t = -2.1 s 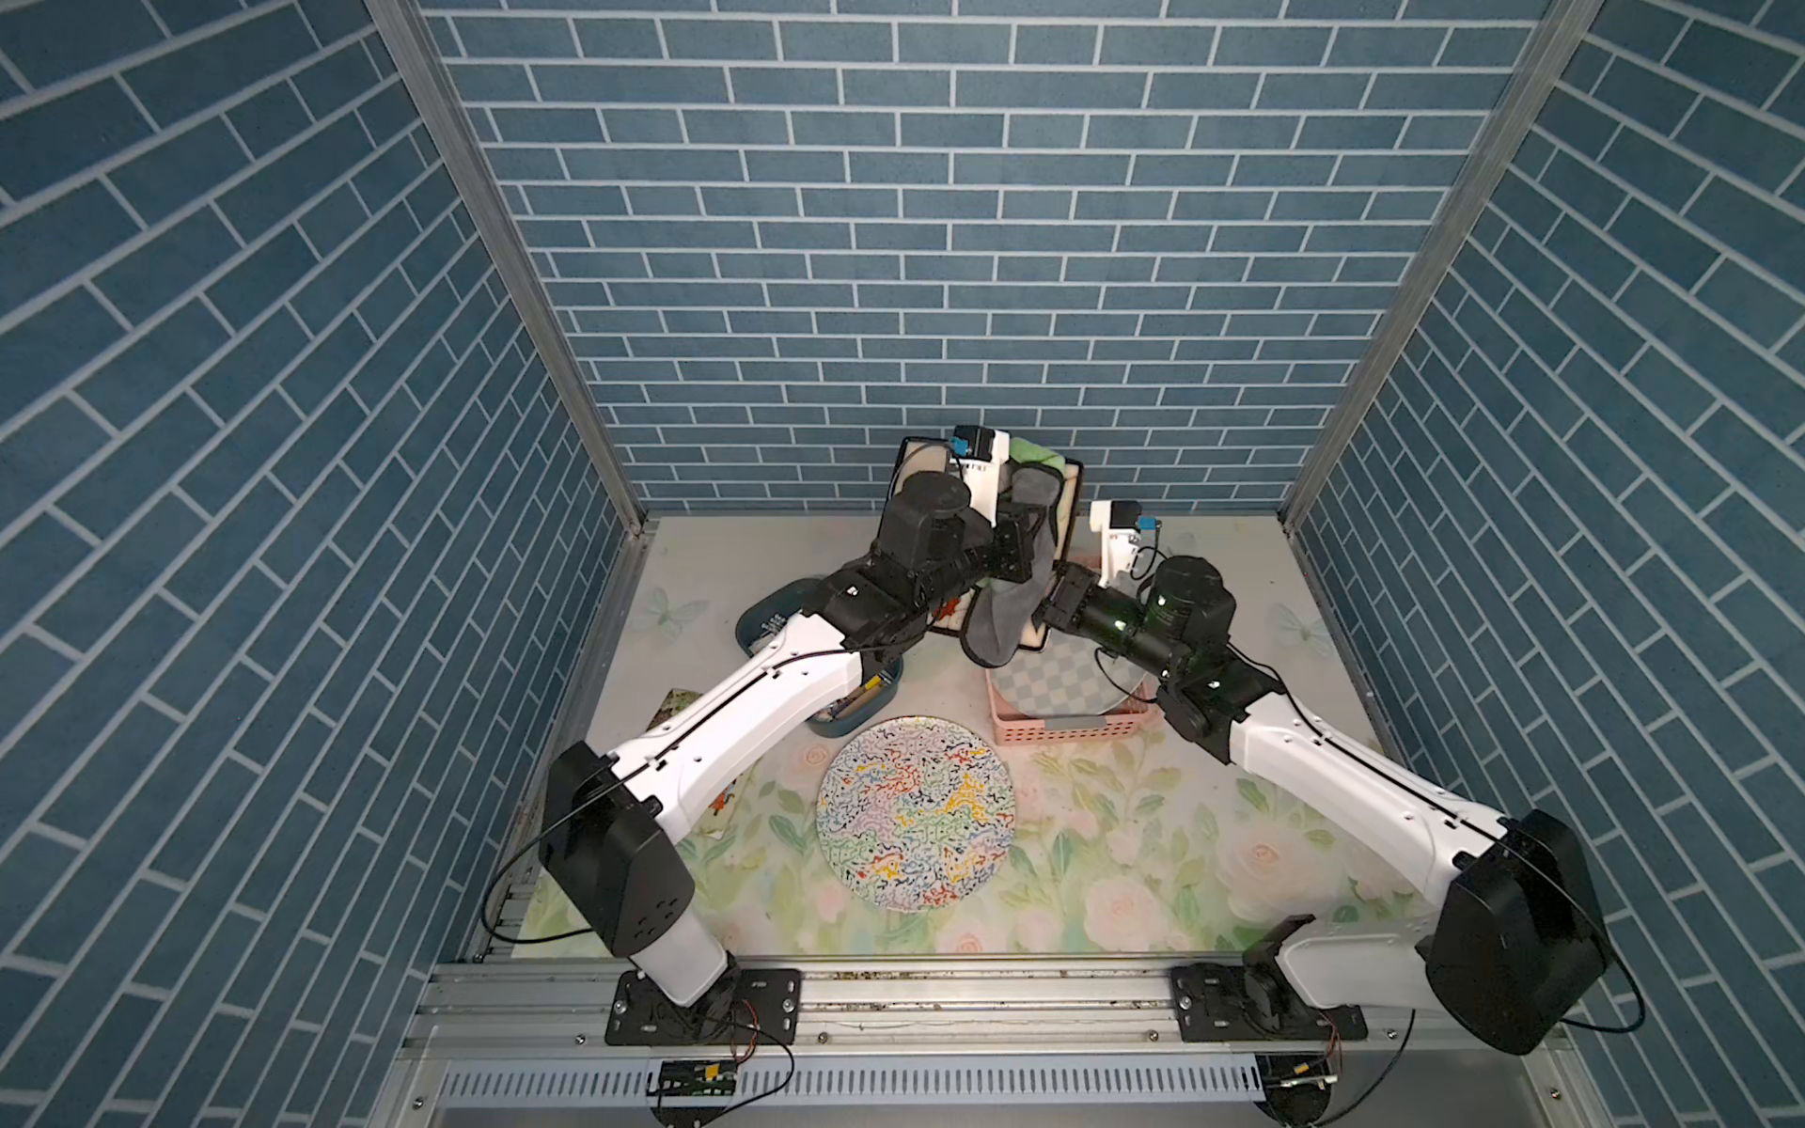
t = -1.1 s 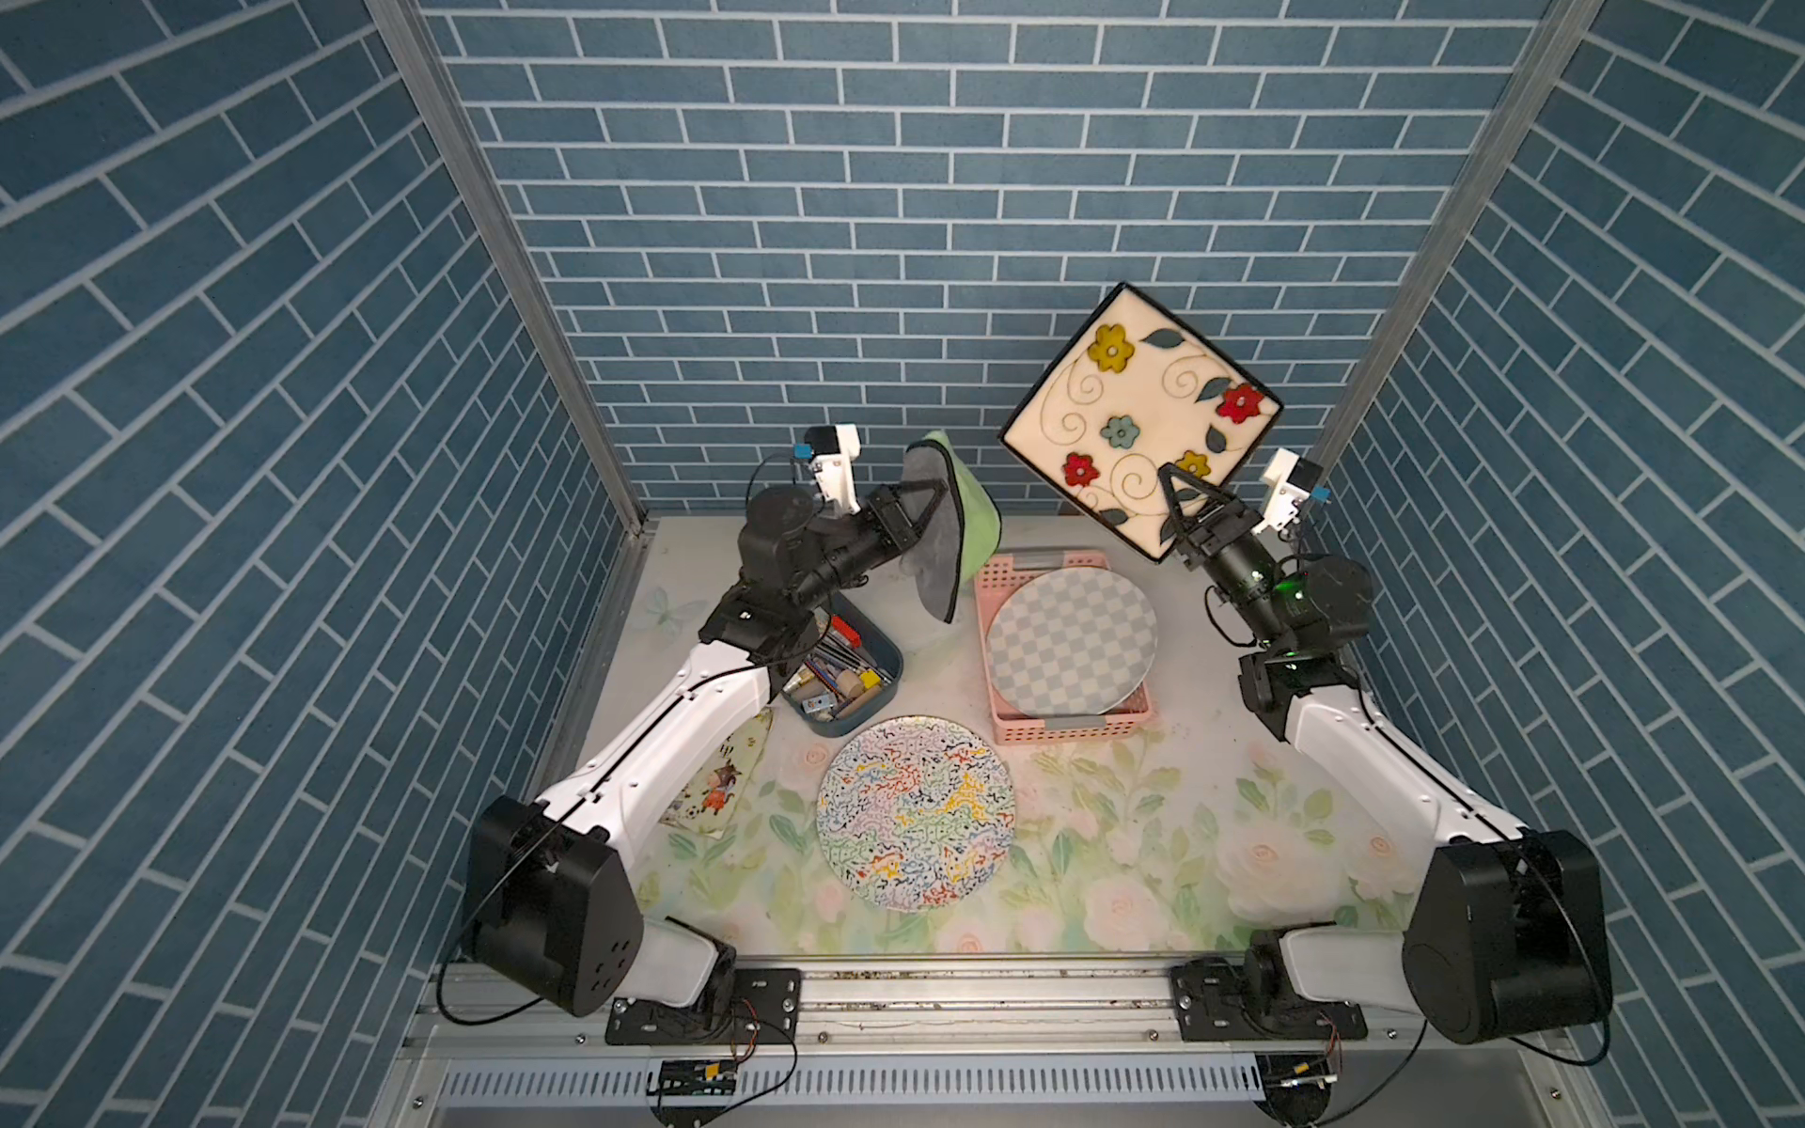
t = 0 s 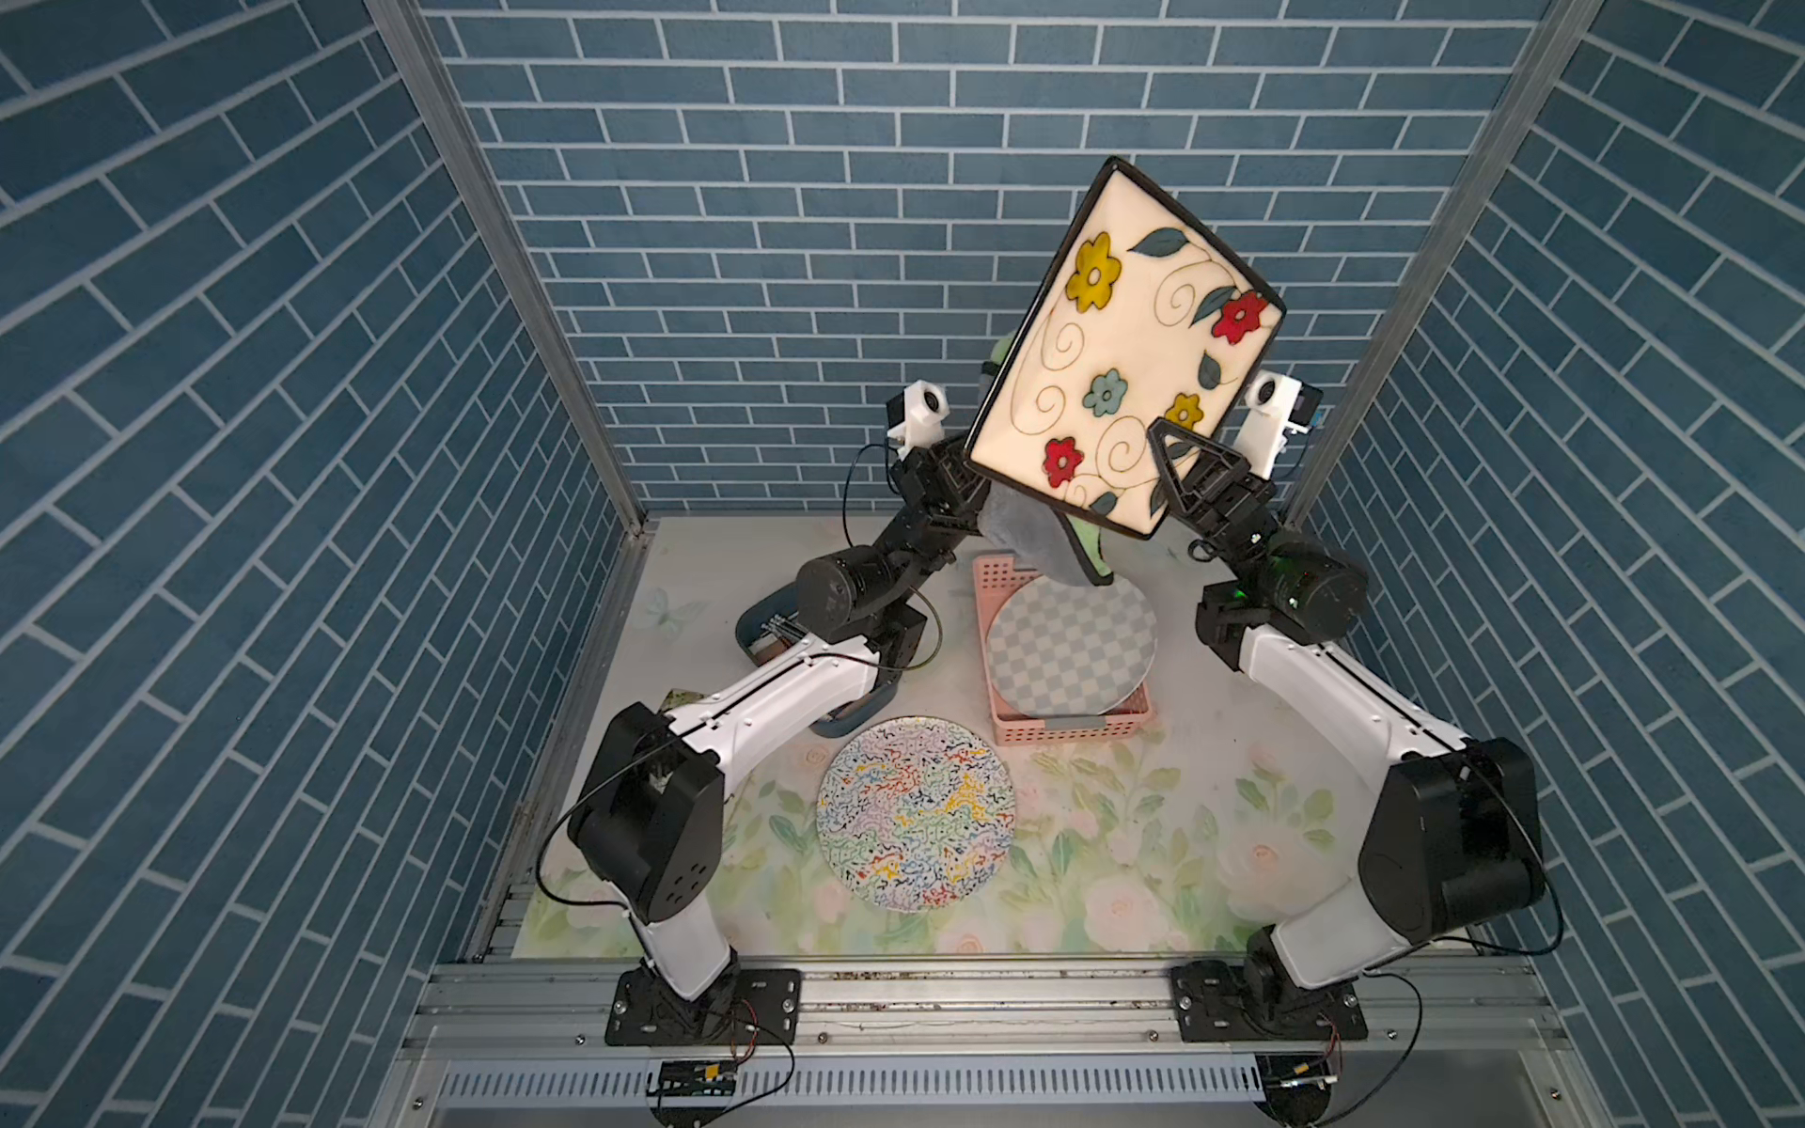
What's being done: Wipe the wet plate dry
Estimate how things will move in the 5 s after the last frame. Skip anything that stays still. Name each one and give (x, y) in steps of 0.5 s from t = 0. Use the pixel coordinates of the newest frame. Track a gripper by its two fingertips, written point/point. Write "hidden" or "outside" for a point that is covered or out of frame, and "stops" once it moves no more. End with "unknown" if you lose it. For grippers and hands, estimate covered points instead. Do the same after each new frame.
square floral plate: (1125, 350) (1069, 409) (1024, 531) (979, 653) (934, 775) (925, 802) (919, 819) stops
round checkered plate: (1069, 643) (1069, 643) (1069, 643) (1069, 643) (1069, 643) (1069, 643) (1069, 643) (1069, 643) (1069, 642) (1066, 638) (1079, 579)
green and gray cloth: (1049, 462) hidden hidden hidden (815, 496) (835, 517) (847, 530) (856, 538) (886, 570) (888, 574) (941, 585)
left gripper: (1018, 412)/(1027, 420) (1018, 406)/(1027, 415) (954, 422)/(963, 430) (890, 438)/(899, 445) (826, 454)/(835, 460) (839, 475)/(847, 481) (847, 488)/(855, 493) (856, 496)/(864, 501) (883, 528)/(892, 534) (885, 532)/(894, 538) (940, 542)/(949, 548)
right gripper: (1154, 426)/(1165, 437) (1106, 468)/(1117, 479) (1061, 570)/(1072, 580) (1017, 671)/(1027, 681) (973, 773)/(981, 781) (961, 796)/(969, 804) (966, 807)/(975, 818) (1014, 746)/(1025, 769) (1140, 587)/(1151, 610) (1128, 601)/(1137, 612) (1146, 556)/(1154, 567)

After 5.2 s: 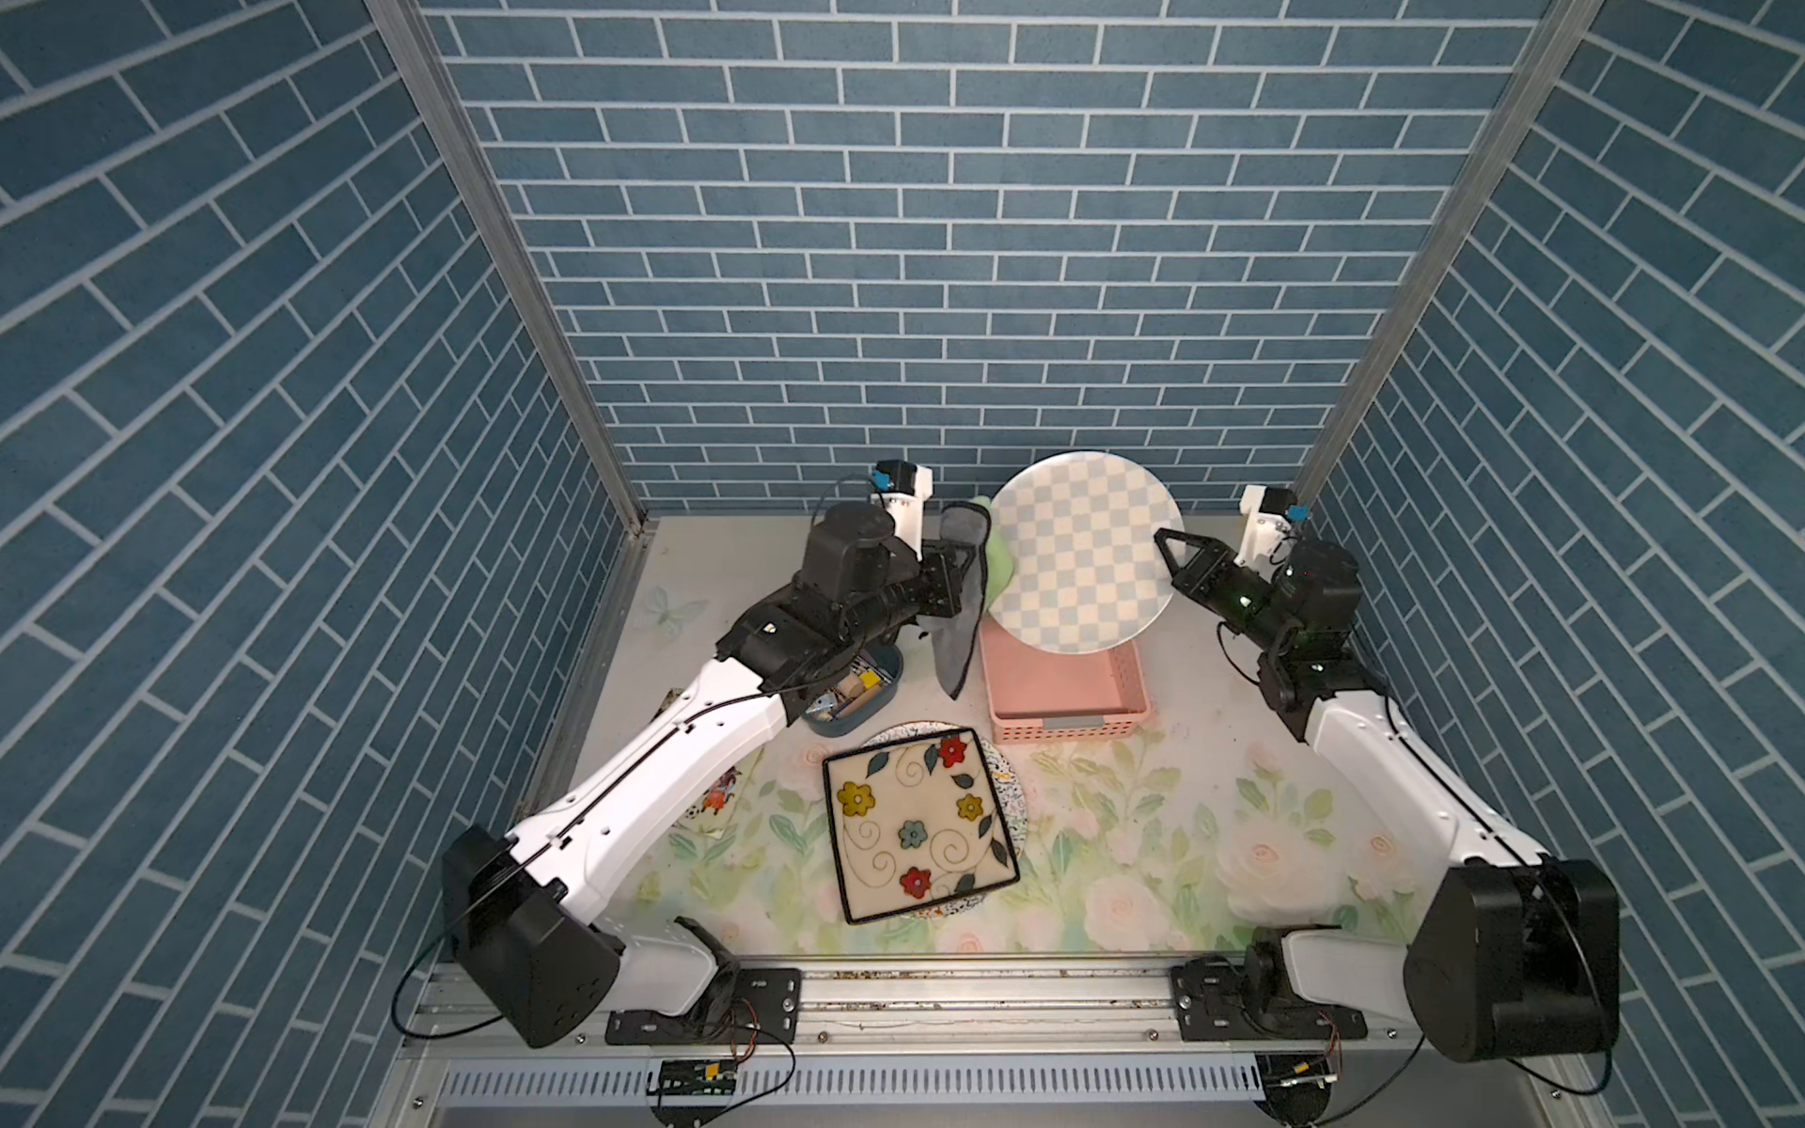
round checkered plate: (1086, 550) (1018, 544) (1018, 525) (939, 589) (959, 572) (995, 543) (1033, 508) (1068, 474) (1064, 456) (1033, 440) (1064, 437)
green and gray cloth: (967, 589) (1029, 609) (1018, 558) (1004, 516) (956, 516) (1020, 550) (1009, 555) (910, 532) (896, 455) (900, 415) (932, 426)
left gripper: (967, 547)/(976, 553) (1038, 572)/(1046, 578) (1007, 519)/(1015, 525) (990, 468)/(998, 474) (917, 477)/(925, 482) (991, 518)/(999, 523) (979, 524)/(987, 530) (882, 493)/(888, 501) (865, 420)/(873, 428) (871, 399)/(879, 405) (900, 401)/(908, 407)
right gripper: (1156, 533)/(1165, 544) (1097, 530)/(1103, 541) (1097, 516)/(1103, 527) (1046, 550)/(1055, 561) (1046, 536)/(1055, 547) (1083, 518)/(1091, 530) (1115, 493)/(1124, 504) (1165, 468)/(1174, 479) (1172, 453)/(1183, 462) (1123, 424)/(1134, 428) (1171, 417)/(1183, 422)

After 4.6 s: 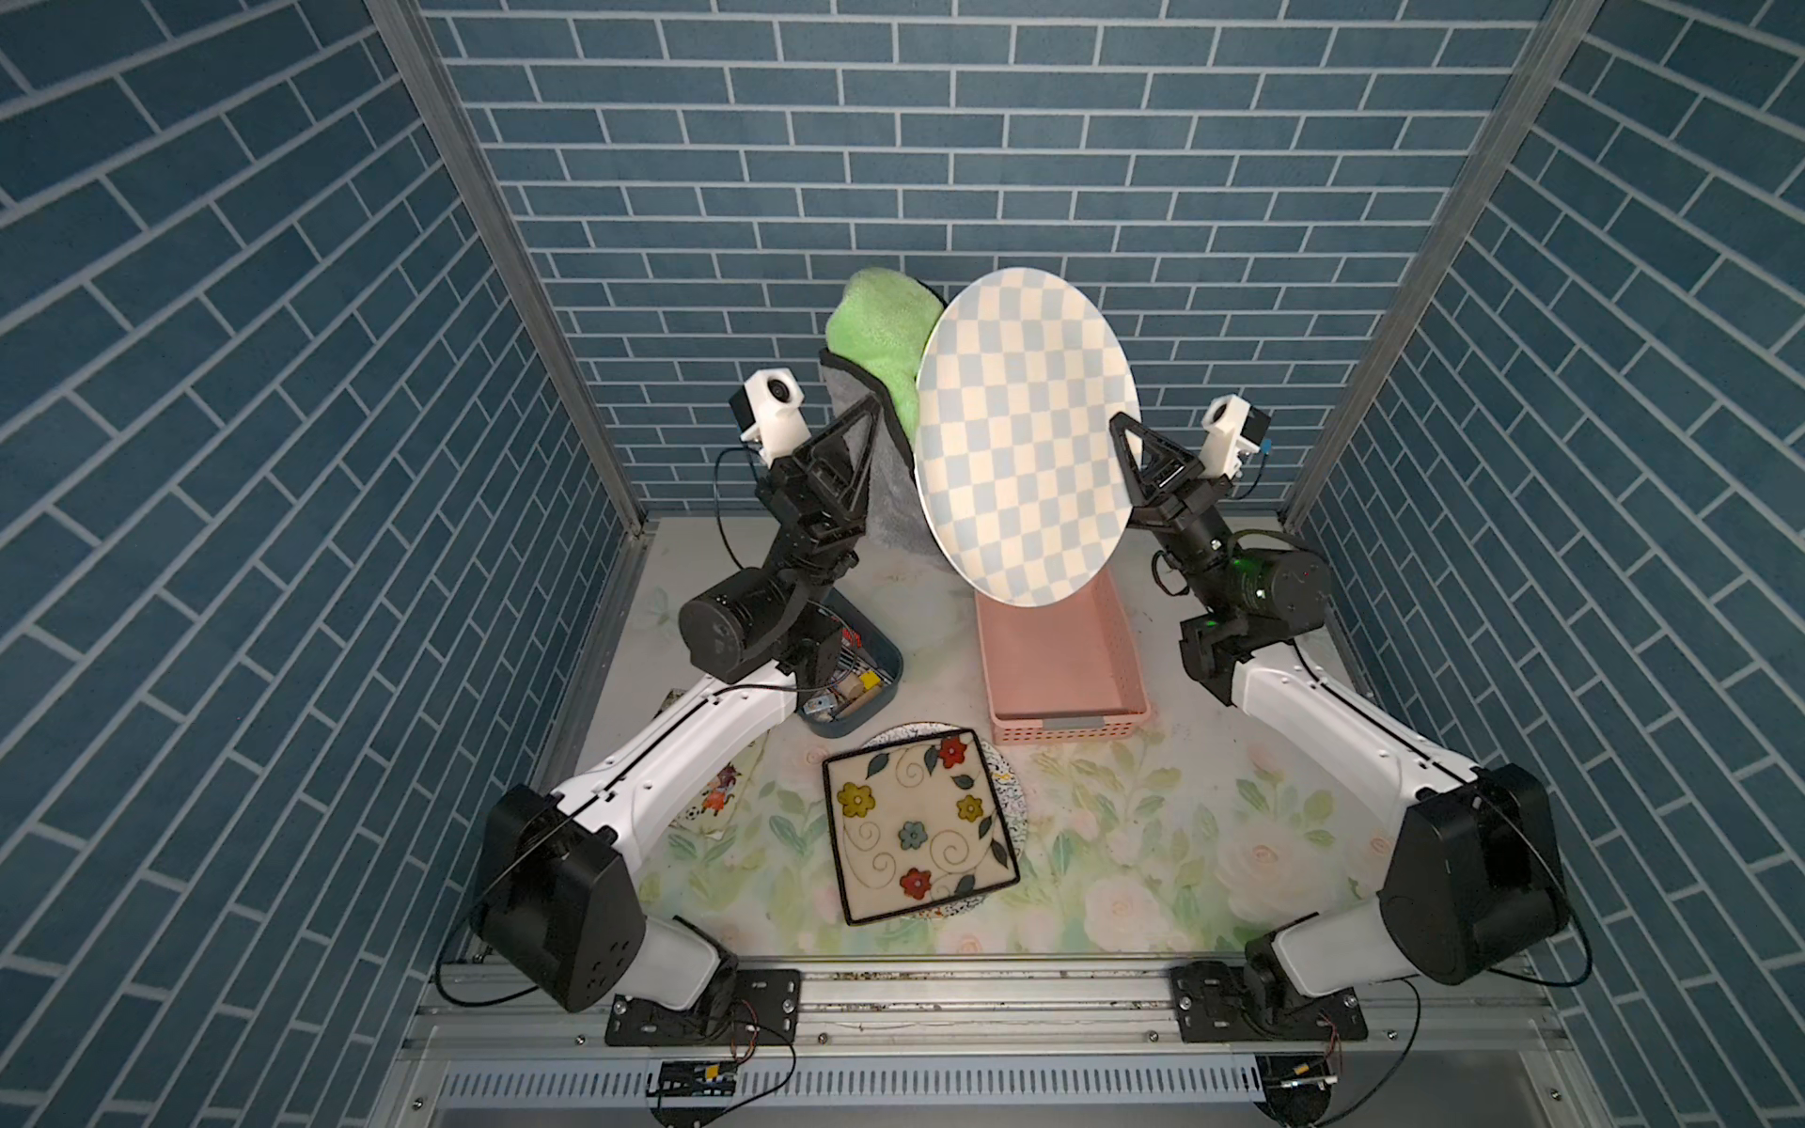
round checkered plate: (1027, 437) (1074, 437) (1064, 411) (1030, 423) (999, 475) (988, 496) (968, 522) (948, 548) (973, 538) (1006, 506) (977, 504)
green and gray cloth: (900, 409) (940, 430) (998, 458) (1043, 446) (1040, 406) (1001, 428) (958, 462) (914, 496) (920, 536) (979, 557) (996, 541)
left gripper: (871, 398)/(880, 403) (907, 402)/(915, 408) (964, 416)/(972, 423) (1002, 402)/(1011, 410) (992, 371)/(1000, 380) (964, 390)/(972, 398) (940, 420)/(948, 427) (917, 450)/(925, 456) (935, 502)/(944, 508) (995, 536)/(1003, 541) (1001, 494)/(1010, 500)
right gripper: (1111, 417)/(1123, 420) (1186, 417)/(1198, 423) (1182, 387)/(1193, 394) (1151, 391)/(1162, 398) (1120, 443)/(1131, 448) (1099, 468)/(1110, 474) (1068, 487)/(1078, 496) (1037, 507)/(1046, 517) (1057, 501)/(1065, 511) (1094, 478)/(1102, 488) (1068, 473)/(1077, 483)

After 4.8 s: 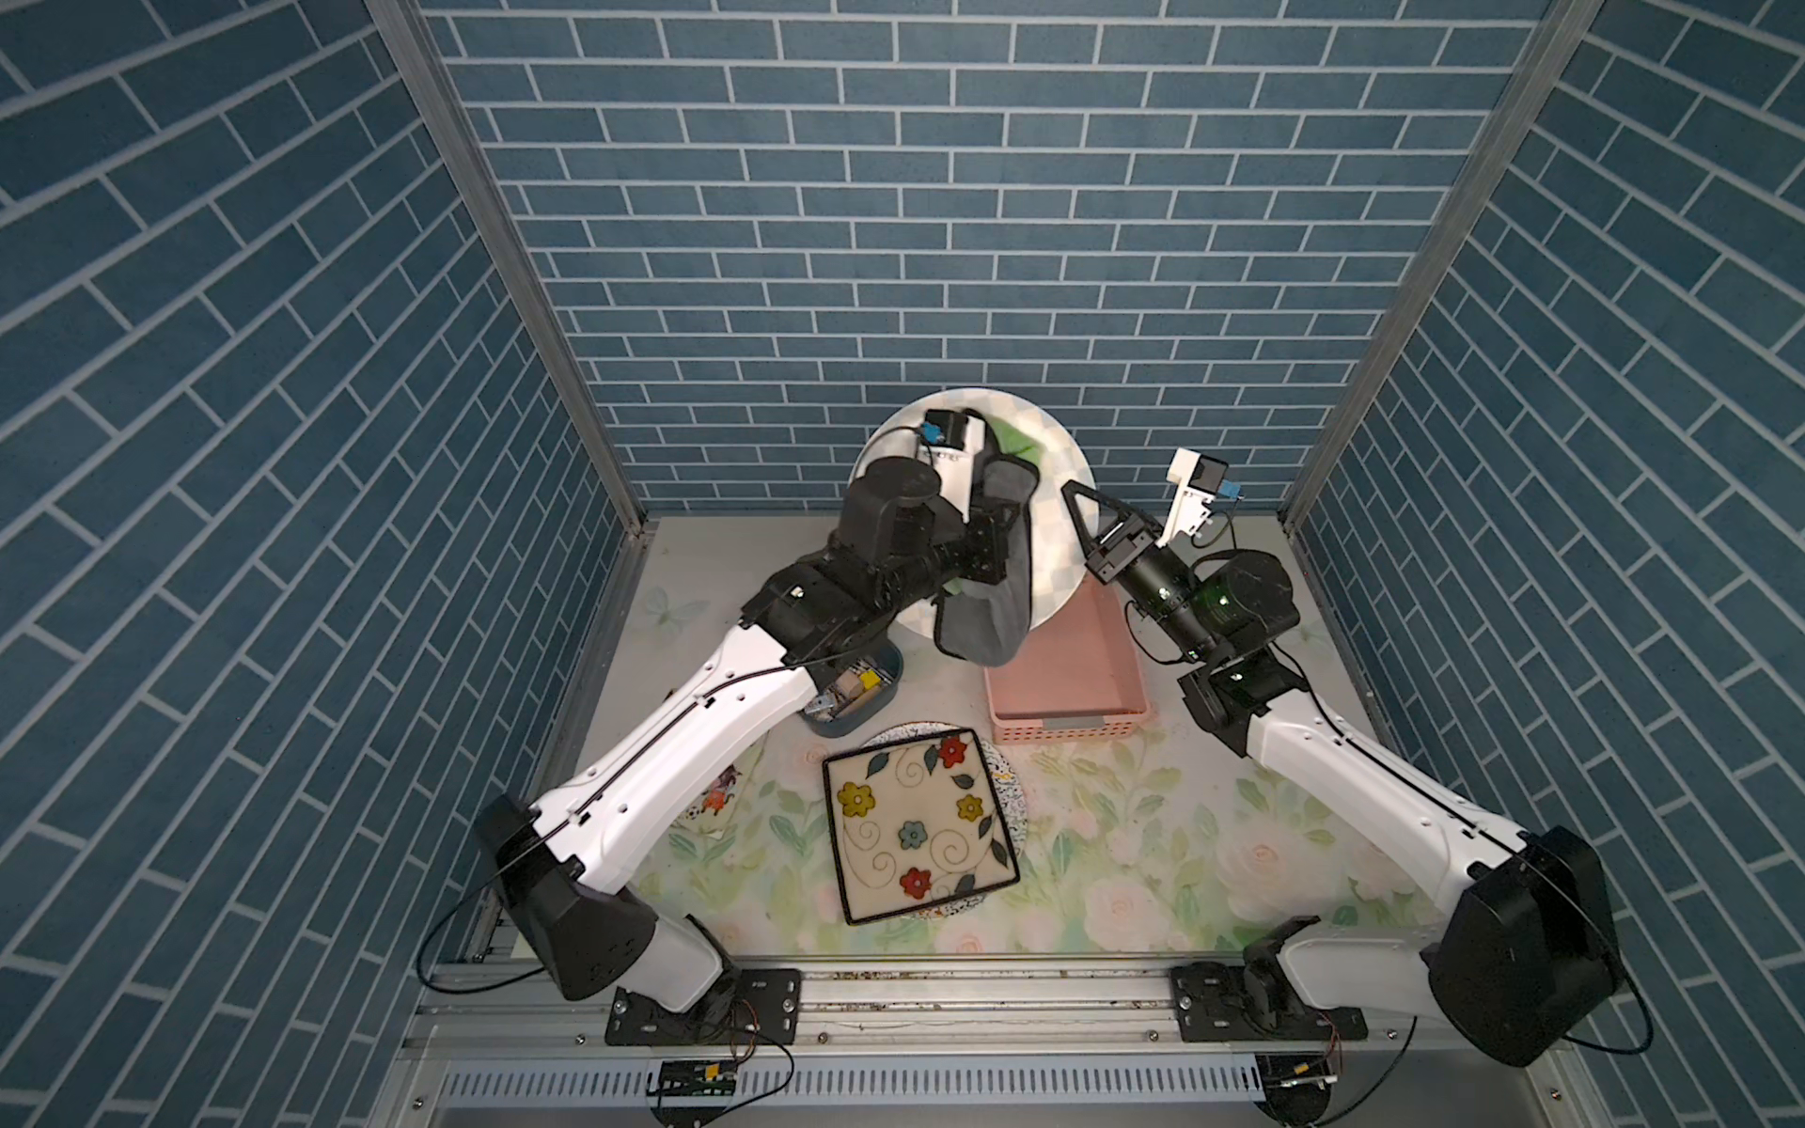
round checkered plate: (976, 516) (978, 486) (980, 456) (990, 431) (1031, 431) (1072, 431) (1003, 638) (938, 805) (928, 826) stops
green and gray cloth: (996, 541) hidden hidden hidden hidden (883, 471) (843, 490) (810, 508) (804, 518) (818, 533) (859, 554)
left gripper: (1010, 510)/(1018, 516) (989, 470)/(997, 477) (967, 430)/(976, 438) (942, 400)/(950, 408) (900, 409)/(908, 417) (857, 418)/(866, 427) (830, 440)/(838, 448) (812, 459)/(820, 467) (805, 470)/(814, 477) (811, 479)/(824, 482) (827, 486)/(852, 482)
right gripper: (1063, 485)/(1072, 496) (1074, 455)/(1084, 464) (1085, 425)/(1096, 432) (1101, 403)/(1113, 409) (1138, 415)/(1149, 422) (1174, 426)/(1186, 435) (1082, 595)/(1091, 605) (997, 732)/(1005, 743) (985, 758)/(993, 770) (1013, 750)/(1019, 769) (1072, 700)/(1070, 731)

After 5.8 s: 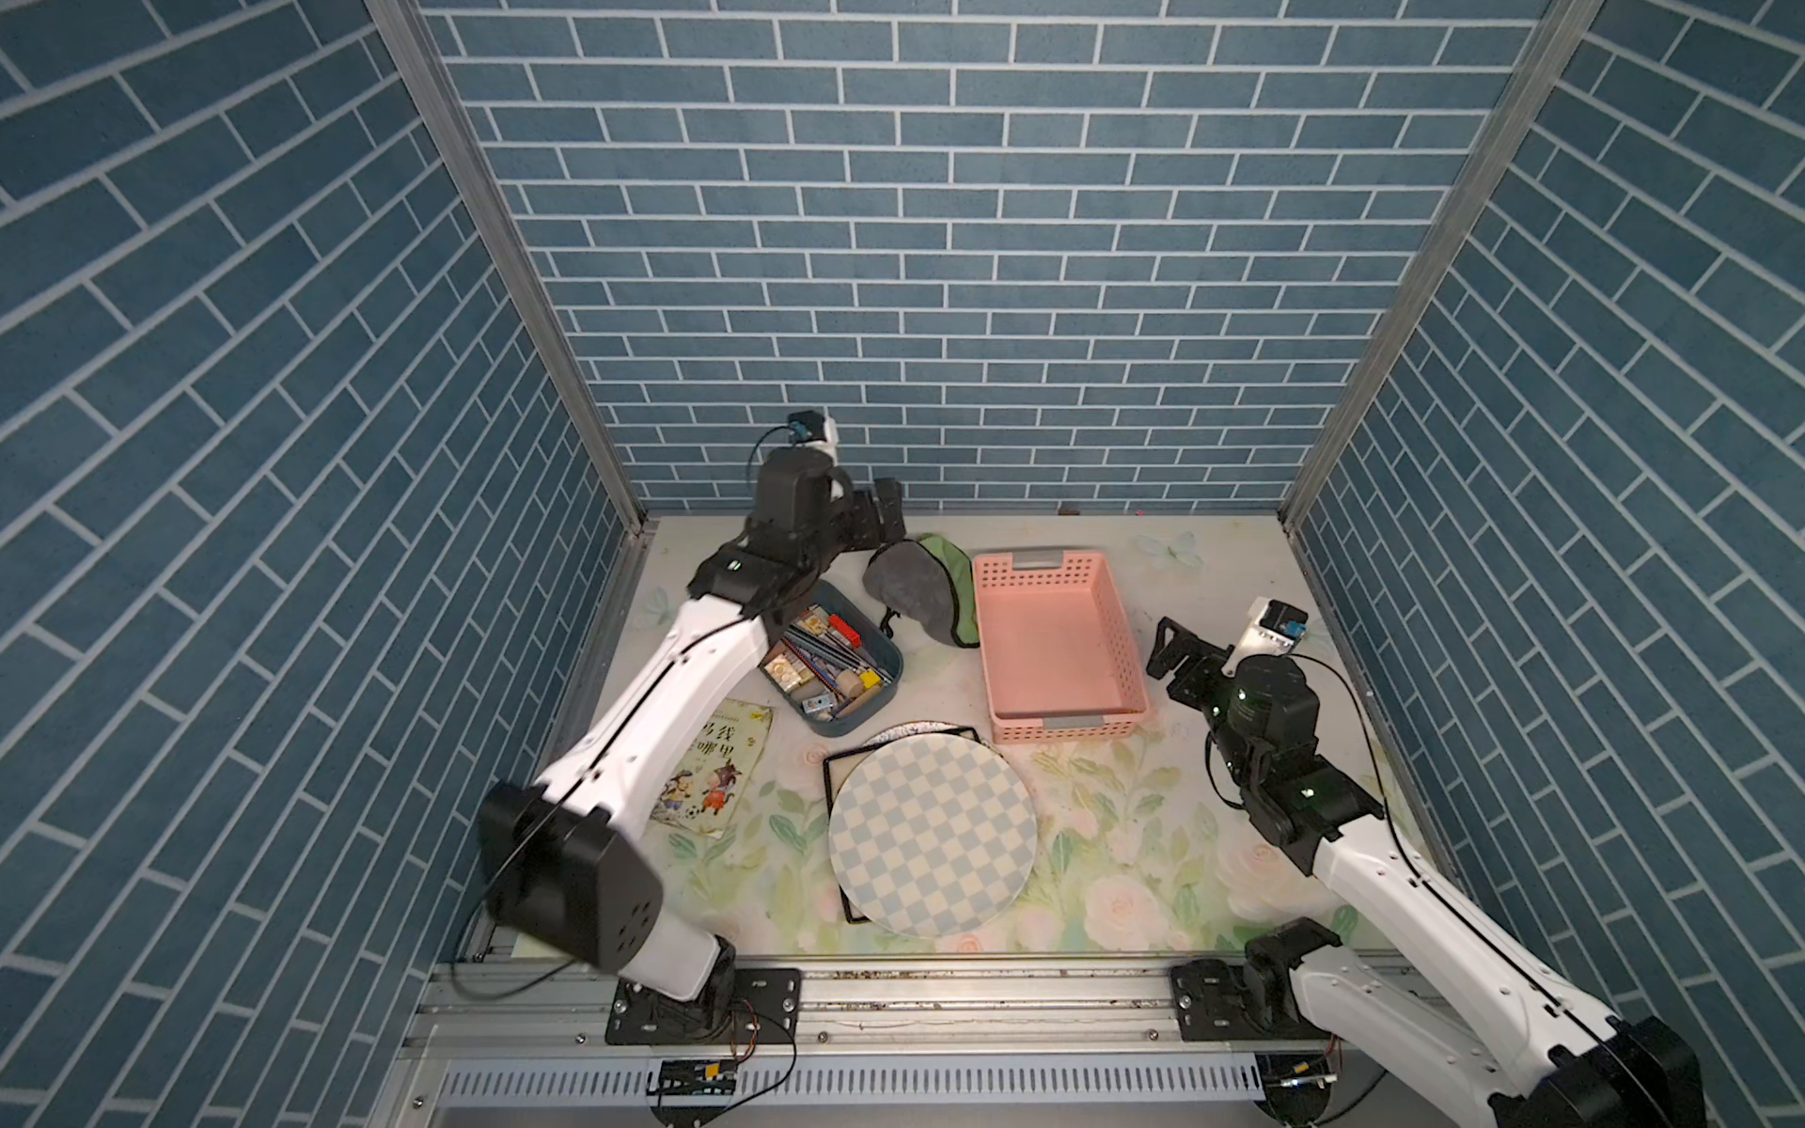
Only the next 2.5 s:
left gripper: (854, 496)/(897, 482) (683, 676)/(786, 660) (664, 695)/(762, 671) (669, 689)/(764, 670) (673, 680)/(763, 667) (676, 670)/(762, 663)
right gripper: (1165, 620)/(1151, 671) (1207, 681)/(1321, 710) (1196, 659)/(1300, 678) stops

